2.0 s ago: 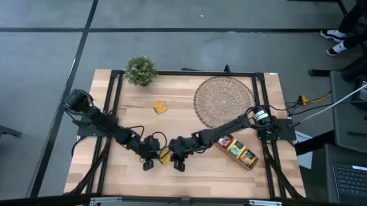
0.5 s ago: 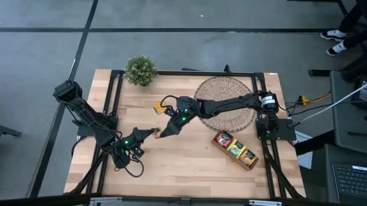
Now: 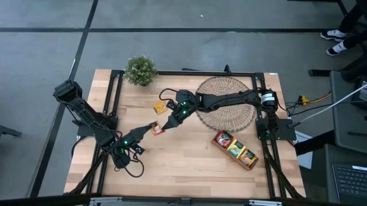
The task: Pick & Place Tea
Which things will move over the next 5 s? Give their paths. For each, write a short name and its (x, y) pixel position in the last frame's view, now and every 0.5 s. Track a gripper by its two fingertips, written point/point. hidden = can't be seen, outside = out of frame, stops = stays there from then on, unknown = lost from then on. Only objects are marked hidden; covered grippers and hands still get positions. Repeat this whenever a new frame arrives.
yellow tea packet: (157, 129) (157, 128) (158, 130) (159, 133) (159, 134) (160, 135) (160, 137) (161, 138) (161, 139) (173, 145) (183, 151)
robot's left gripper: (152, 126)/(152, 126) (152, 125)/(152, 125) (153, 127)/(153, 127) (154, 129)/(154, 130) (154, 129)/(154, 130) (157, 130)/(157, 130) (156, 131)/(156, 132) (158, 131)/(158, 131) (158, 131)/(158, 131) (158, 127)/(159, 131) (167, 132)/(167, 136)
robot's right gripper: (163, 130)/(164, 129) (162, 129)/(163, 128) (163, 129)/(163, 129) (164, 131)/(164, 131) (165, 133)/(165, 133) (165, 134)/(165, 134) (164, 136)/(165, 134) (162, 133)/(163, 131) (163, 133)/(163, 133) (174, 142)/(174, 142) (185, 149)/(185, 149)

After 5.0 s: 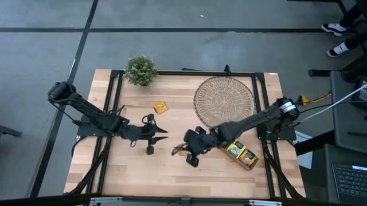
yellow tea packet: (183, 151) (189, 141) (219, 148) (242, 157) (243, 156) (243, 155) (244, 154) hidden (247, 158) stops
robot's left gripper: (167, 132)/(167, 136) (173, 138)/(173, 142) (175, 140)/(174, 144) (176, 137)/(176, 141) (177, 132)/(177, 136) (177, 131)/(177, 135) (177, 131)/(177, 135) (173, 125)/(174, 128) (167, 115)/(168, 117) (157, 104)/(158, 105) (156, 102)/(156, 102)
robot's right gripper: (185, 149)/(185, 149) (192, 142)/(192, 142) (222, 150)/(222, 150) (247, 158)/(247, 158) (251, 154)/(251, 154) (250, 154)/(252, 153) (248, 154)/(253, 153) (225, 150)/(228, 148) (206, 141)/(209, 139) (199, 135)/(202, 132) (197, 138)/(200, 135)

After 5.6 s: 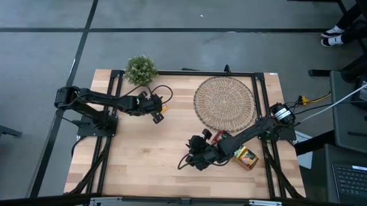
yellow tea packet: (162, 108) hidden hidden (168, 143) (168, 152) stops
robot's left gripper: (158, 106)/(158, 106) (158, 110)/(158, 110) (161, 118)/(161, 118) (165, 147)/(165, 147) (162, 150)/(162, 150) (158, 150)/(158, 151) (159, 150)/(159, 150) (159, 150)/(160, 152) (161, 154)/(162, 157) (164, 153)/(164, 153) (162, 156)/(163, 157)
robot's right gripper: (186, 144)/(189, 141) (186, 145)/(188, 142) (186, 145)/(188, 142) (185, 148)/(188, 144) (177, 152)/(178, 149) (173, 151)/(173, 151) stops

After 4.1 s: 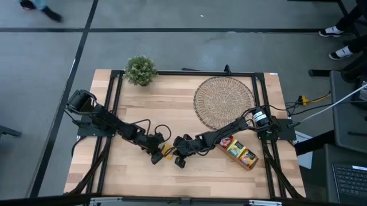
yellow tea packet: (167, 152) (167, 151) (167, 152) (167, 149) (167, 149) (165, 149) (162, 150) (159, 152) (159, 153) (158, 153) (160, 151)
robot's left gripper: (162, 153)/(163, 156) (164, 154)/(164, 154) (162, 156)/(163, 158) (162, 149)/(164, 154) (163, 148)/(165, 151) (165, 149)/(165, 149) (157, 150)/(157, 150) (154, 153)/(154, 153) (154, 152)/(154, 152) (152, 152)/(152, 152) (157, 151)/(157, 151)
robot's right gripper: (174, 154)/(175, 153) (174, 154)/(174, 153) (174, 153)/(174, 153) (174, 154)/(175, 153) (174, 153)/(174, 153) (173, 153)/(174, 152) (167, 156)/(167, 154) (164, 153)/(164, 151) stops

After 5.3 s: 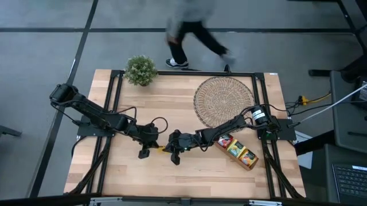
yellow tea packet: (162, 149) (164, 142) (162, 143) (160, 146) (159, 152) (156, 150) (157, 148) (159, 148) (163, 145) (175, 132) (177, 123)
robot's left gripper: (158, 147)/(158, 148) (161, 137)/(161, 140) (164, 139)/(163, 144) (162, 141)/(161, 142) (157, 149)/(157, 149) (152, 150)/(152, 150) (152, 147)/(152, 147) (151, 147)/(151, 147) (152, 144)/(152, 146) (158, 130)/(159, 134) (165, 123)/(166, 127)
robot's right gripper: (163, 151)/(163, 151) (167, 141)/(168, 141) (164, 142)/(165, 142) (163, 146)/(163, 146) (165, 156)/(165, 153) (163, 155)/(164, 153) (159, 149)/(160, 148) (159, 148)/(160, 148) (166, 146)/(166, 146) (178, 136)/(178, 135) (182, 124)/(183, 123)

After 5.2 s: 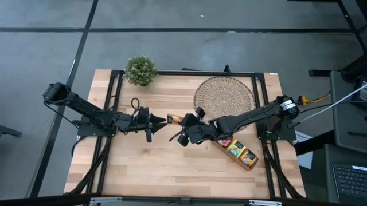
yellow tea packet: (175, 120) (173, 119) (172, 116) (173, 122) (174, 129) (174, 134) (175, 140) (175, 139) (175, 139) (201, 146) (227, 153)
robot's left gripper: (167, 121)/(167, 124) (168, 116)/(168, 121) (168, 119)/(168, 119) (168, 122)/(168, 122) (163, 133)/(163, 133) (161, 135)/(161, 135) (167, 137)/(167, 137) (169, 137)/(169, 137) (171, 137)/(171, 137) (170, 140)/(170, 142) (174, 138)/(174, 140)
robot's right gripper: (178, 123)/(179, 121) (176, 121)/(177, 120) (174, 118)/(175, 116) (174, 123)/(176, 118) (178, 131)/(182, 123) (178, 141)/(180, 134) (177, 142)/(178, 135) (176, 141)/(177, 134) (177, 138)/(177, 138) (209, 156)/(209, 156) (240, 160)/(240, 160)

